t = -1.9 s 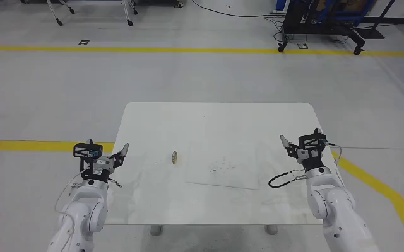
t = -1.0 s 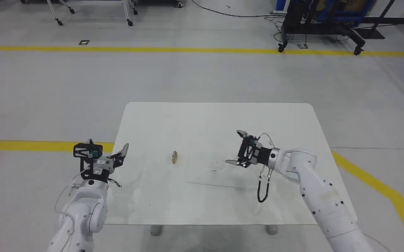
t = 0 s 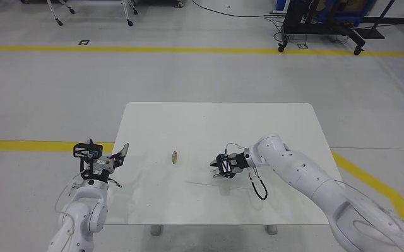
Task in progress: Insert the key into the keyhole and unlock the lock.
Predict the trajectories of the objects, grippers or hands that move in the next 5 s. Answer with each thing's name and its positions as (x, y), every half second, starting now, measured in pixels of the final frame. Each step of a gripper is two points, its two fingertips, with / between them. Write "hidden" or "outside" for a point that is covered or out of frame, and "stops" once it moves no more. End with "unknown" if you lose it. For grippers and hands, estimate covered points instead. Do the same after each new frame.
small silver key: (213, 171) (214, 162) (214, 154) (218, 148) (213, 148) (213, 136) (210, 136) (200, 143) (199, 138) stops
robot's left gripper: (90, 141)/(131, 145) (90, 141)/(131, 145) (90, 141)/(131, 145) (90, 141)/(131, 145) (129, 134)/(161, 147) (172, 128)/(189, 145) (180, 133)/(191, 151) (189, 136)/(183, 143) (194, 138)/(194, 142) (196, 140)/(197, 142) (198, 141)/(198, 141)
robot's right gripper: (214, 179)/(211, 164) (211, 169)/(211, 169) (212, 155)/(212, 155) (220, 145)/(220, 145) (216, 146)/(216, 146) (216, 133)/(216, 132) (214, 134)/(214, 134) (205, 139)/(205, 139) (202, 134)/(202, 134) stops

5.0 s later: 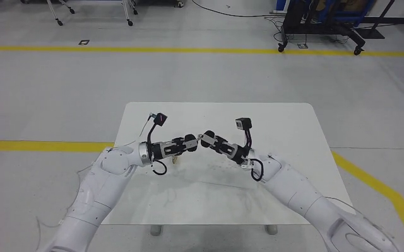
small silver key: (198, 139) (197, 144) (198, 149) (200, 154) (201, 158) (202, 159) (207, 154) (218, 144) (225, 138) stops
robot's left gripper: (198, 141)/(198, 141) (193, 141)/(193, 141) (197, 152)/(197, 152) (200, 157)/(201, 157) (201, 159)/(201, 159) (201, 159)/(201, 159) (188, 145)/(195, 156) (164, 146)/(186, 166) (167, 147)/(186, 159) (173, 152)/(181, 157) (176, 154)/(177, 154)
robot's right gripper: (201, 136)/(201, 136) (208, 140)/(202, 136) (213, 149)/(216, 137) (207, 157)/(210, 147) (203, 160)/(203, 156) (203, 159)/(203, 159) (209, 155)/(209, 155) (225, 141)/(225, 141) stops

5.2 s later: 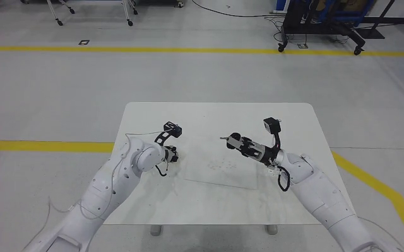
small silver key: (225, 138) (225, 138) (225, 138) (225, 138) (225, 138) (225, 138) (220, 134) (216, 130) (211, 127) (220, 123) (229, 122)
brass padlock: (175, 157) (175, 157) (175, 157) (178, 156) (183, 154) (188, 151) (191, 147) (194, 142) (196, 138) (198, 131) (200, 124)
robot's left gripper: (177, 154)/(177, 155) (173, 153)/(181, 158) (176, 155)/(177, 156) (175, 154)/(180, 157) (178, 153)/(179, 153) (187, 148)/(187, 148) (201, 146)/(201, 146) (204, 135)/(204, 135) (203, 133)/(203, 133) (204, 127)/(204, 126) (205, 117)/(205, 117)
robot's right gripper: (227, 139)/(227, 139) (227, 139)/(227, 139) (227, 139)/(227, 139) (227, 139)/(227, 139) (227, 139)/(227, 139) (227, 139)/(227, 139) (227, 124)/(227, 123) (213, 125)/(213, 125) (213, 128)/(213, 128) (217, 126)/(217, 126) (233, 122)/(232, 122)

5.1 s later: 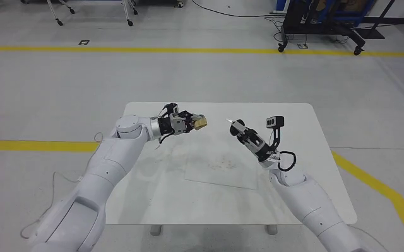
small silver key: (230, 122) (225, 122) (218, 123) (213, 125) (214, 124) (214, 122) (215, 121) (218, 120) (224, 120) (218, 121) (214, 121)
brass padlock: (200, 122) (205, 116) (205, 117) (205, 117) (205, 118) (206, 119) (207, 119) (207, 115) (206, 110) stops
robot's left gripper: (205, 117)/(205, 117) (207, 111)/(207, 111) (206, 112)/(206, 112) (206, 113)/(206, 113) (207, 114)/(207, 114) (208, 116)/(208, 116) (208, 114)/(208, 114) (209, 111)/(209, 111) (205, 104)/(205, 103) stops
robot's right gripper: (233, 122)/(232, 122) (227, 123)/(227, 123) (219, 125)/(219, 125) (215, 126)/(215, 126) (214, 125)/(214, 126) (214, 124)/(213, 124) (217, 120)/(217, 120) (218, 119)/(218, 119) (228, 121)/(228, 121) (220, 121)/(220, 121) (216, 121)/(216, 121)

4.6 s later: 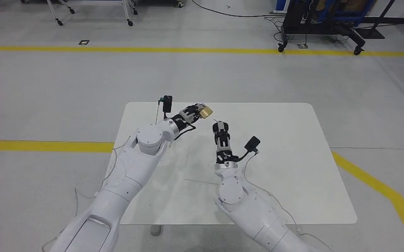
small silver key: (217, 122) (213, 121) (214, 120) (212, 121) (210, 122) (210, 123) (211, 122) (211, 122) (211, 122) (209, 121) (211, 127)
brass padlock: (205, 111) (206, 112) (206, 113) (206, 113) (206, 114) (208, 117) (208, 117) (208, 117) (208, 117) (205, 116) (207, 123)
robot's left gripper: (205, 105)/(205, 105) (206, 106)/(206, 106) (207, 108)/(207, 107) (207, 108)/(207, 108) (207, 108)/(207, 108) (209, 111)/(209, 111) (210, 112)/(210, 112) (210, 112)/(210, 112) (209, 112)/(210, 111) (207, 111)/(208, 111) (211, 123)/(211, 122)
robot's right gripper: (220, 121)/(220, 121) (216, 121)/(216, 121) (217, 120)/(217, 120) (214, 121)/(214, 121) (211, 122)/(211, 123) (210, 122)/(210, 122) (211, 122)/(211, 122) (212, 121)/(213, 124) (213, 122)/(210, 133) (222, 124)/(214, 141) (226, 134)/(219, 141)

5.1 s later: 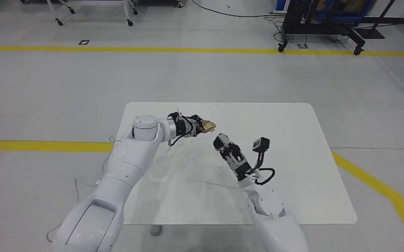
small silver key: (211, 129) (212, 129) (213, 128) (213, 124) (213, 123) (215, 125) (216, 125) (216, 125) (219, 128) (222, 131) (223, 140)
brass padlock: (208, 125) (208, 125) (209, 124) (208, 120) (209, 118) (211, 119) (211, 120) (212, 120) (213, 122) (215, 125) (217, 132)
robot's left gripper: (211, 123)/(211, 122) (212, 122)/(212, 122) (212, 122)/(212, 122) (211, 117)/(211, 117) (211, 113)/(211, 112) (212, 115)/(212, 115) (213, 116)/(213, 115) (213, 116)/(213, 116) (217, 117)/(217, 116) (217, 115)/(217, 115) (217, 127)/(217, 127)
robot's right gripper: (220, 133)/(217, 137) (214, 127)/(214, 128) (216, 124)/(216, 124) (219, 121)/(215, 132) (223, 123)/(207, 145) (213, 127)/(213, 128) (217, 124)/(212, 131) (217, 125)/(216, 127) (217, 129)/(217, 129) (223, 131)/(222, 131) (276, 126)/(252, 146)

